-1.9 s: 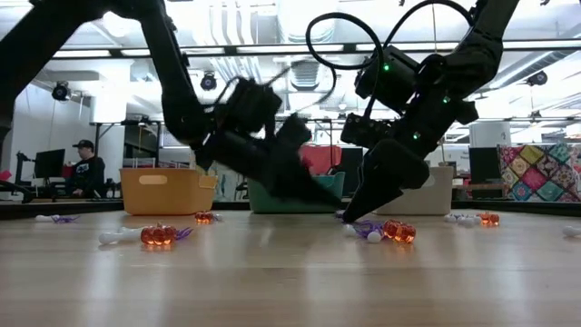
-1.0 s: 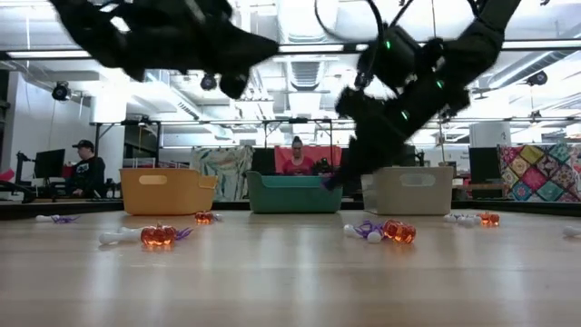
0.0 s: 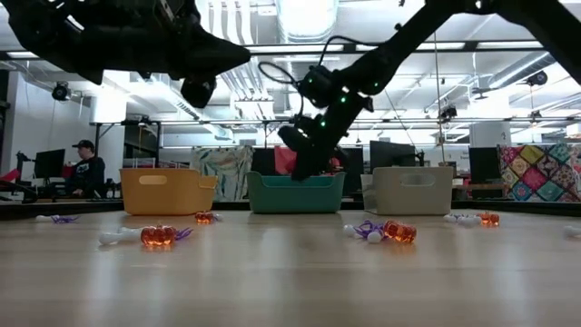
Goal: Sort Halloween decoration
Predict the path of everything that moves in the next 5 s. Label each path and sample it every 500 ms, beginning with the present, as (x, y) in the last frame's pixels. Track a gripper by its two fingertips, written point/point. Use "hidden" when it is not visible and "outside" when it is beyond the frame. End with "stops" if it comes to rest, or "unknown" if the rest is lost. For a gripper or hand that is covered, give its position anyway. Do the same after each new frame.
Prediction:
robot's left gripper: (249, 56)/(249, 56) (245, 91)/(245, 91) (129, 181)/(129, 181) (46, 184)/(46, 184) outside outside outside outside outside (32, 88)/(32, 88) (155, 92)/(155, 92)
robot's right gripper: (295, 179)/(298, 180) (285, 143)/(292, 146) (283, 116)/(287, 119) (291, 122)/(294, 124) (295, 130)/(297, 131) (295, 131)/(297, 132) (295, 131)/(297, 132) (293, 129)/(295, 130) (295, 133)/(297, 134) (306, 140)/(307, 141) (313, 143)/(313, 143)

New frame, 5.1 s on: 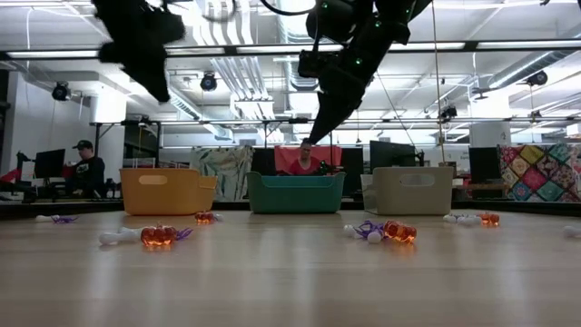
robot's left gripper: (166, 102)/(166, 102) (178, 163)/(178, 163) (170, 182)/(171, 183) (176, 169)/(179, 169) (233, 90)/(234, 88) (254, 58)/(254, 54) (253, 71)/(252, 68) (241, 87)/(241, 85) stops
robot's right gripper: (312, 142)/(312, 142) (311, 141)/(312, 141) (307, 138)/(308, 139) (339, 130)/(340, 132) (415, 129)/(416, 131) (464, 131)/(465, 132) (446, 168)/(452, 169) (477, 198)/(484, 197) (460, 217)/(466, 217) (461, 219)/(468, 219) (461, 231)/(468, 230)

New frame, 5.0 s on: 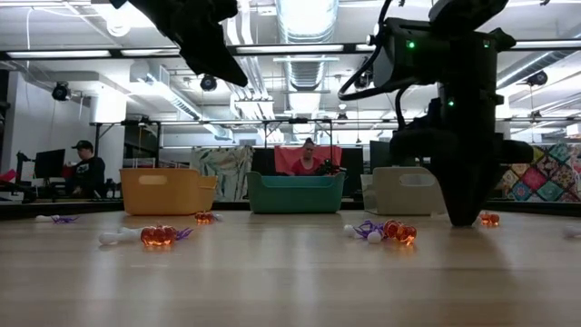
white toy bone: hidden (438, 219) (436, 219) (433, 219) (373, 185) (264, 118) (216, 131) (198, 149) (199, 162) hidden hidden
robot's left gripper: (244, 83)/(244, 82) (245, 83)/(245, 81) (245, 83)/(245, 81) (247, 80)/(247, 78) (247, 79)/(247, 76) (227, 53)/(227, 50) (195, 18)/(195, 14) (186, 14)/(186, 9) (190, 22)/(190, 17) (177, 98)/(179, 94) (181, 136)/(183, 134)
robot's right gripper: (461, 231)/(468, 230) (442, 205)/(445, 205) (426, 213)/(440, 213) (425, 227)/(430, 227) (385, 202)/(385, 202) (257, 113)/(258, 113) (210, 118)/(210, 118) (187, 142)/(187, 143) (186, 142)/(192, 145) (244, 109)/(247, 113) (290, 91)/(290, 94)

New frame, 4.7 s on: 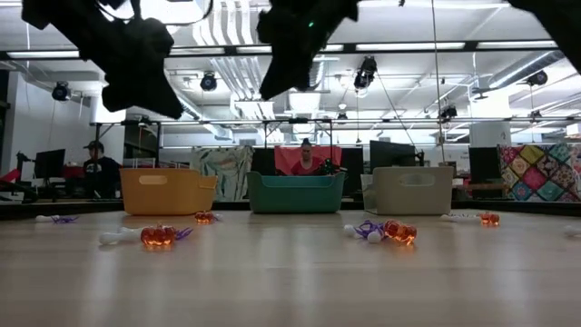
translucent orange pumpkin: (204, 218) (204, 218) (204, 218) (204, 218) (204, 218) (210, 216) (212, 216) (219, 211) (246, 187) (266, 164) (265, 166)
robot's left gripper: (179, 117)/(181, 113) (190, 141)/(192, 139) (205, 167)/(205, 167) (199, 210)/(199, 212) (202, 209)/(199, 214) (208, 220)/(206, 228) (209, 218)/(207, 223) (212, 213)/(211, 215) (242, 189)/(242, 190) (261, 168)/(262, 168) (262, 166)/(263, 166)
robot's right gripper: (264, 94)/(265, 97) (308, 100)/(307, 104) (338, 130)/(336, 133) (345, 129)/(344, 132) (345, 127)/(344, 131) (345, 127)/(344, 131) (345, 127)/(344, 131) (346, 127)/(345, 130) (303, 144)/(306, 151) (267, 153)/(276, 168) (264, 161)/(269, 168)

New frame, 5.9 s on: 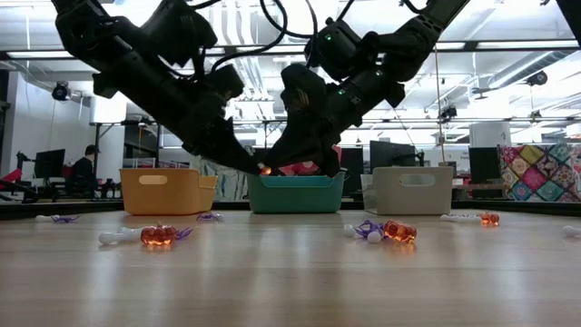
translucent orange pumpkin: (264, 169) (253, 210) (251, 217) (251, 217) (251, 217) (250, 217) (248, 217) (282, 183) (363, 144) hidden hidden
robot's left gripper: (256, 174)/(257, 174) (245, 221)/(246, 221) (243, 220)/(247, 222) (217, 204)/(219, 207) (217, 138)/(218, 132) (219, 128)/(220, 121) (220, 129)/(221, 122) (220, 127)/(221, 121) (209, 132)/(210, 126) (192, 146)/(193, 141) (139, 172)/(146, 170)
robot's right gripper: (267, 165)/(267, 165) (272, 191)/(272, 191) (271, 192)/(271, 192) (250, 180)/(250, 181) (247, 205)/(250, 204) (249, 224)/(253, 221) (248, 222)/(250, 221) (278, 181)/(280, 182) (379, 151)/(381, 150) (397, 179)/(403, 177) (390, 171)/(397, 169)

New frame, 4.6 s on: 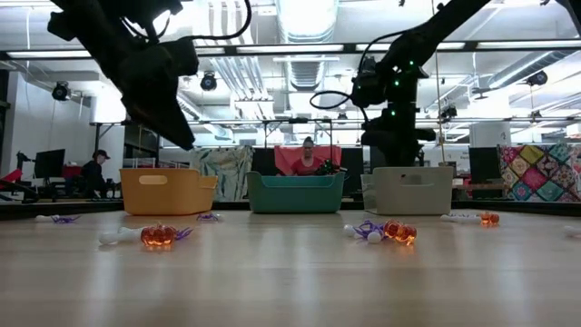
purple toy spider: (64, 219) (64, 219) (64, 219) (64, 219) (73, 216) (94, 208) (115, 199) (182, 144) (250, 178) (271, 225) (271, 225)
robot's left gripper: (189, 148)/(191, 143) (125, 176)/(134, 174) (77, 184)/(93, 186) (55, 209)/(70, 218) (56, 215)/(67, 223) (71, 217)/(75, 220) (99, 208)/(99, 208) (190, 136)/(190, 136) (226, 95)/(226, 95) (230, 150)/(230, 150) (262, 195)/(262, 195)
robot's right gripper: (395, 178)/(402, 176) (387, 168)/(394, 167) (376, 149)/(382, 149) (374, 136)/(379, 136) (374, 137)/(379, 137) (374, 137)/(379, 137) (370, 135)/(373, 135) (329, 115)/(330, 117) (268, 77)/(266, 83) (311, 136)/(307, 144) (327, 161)/(326, 174)

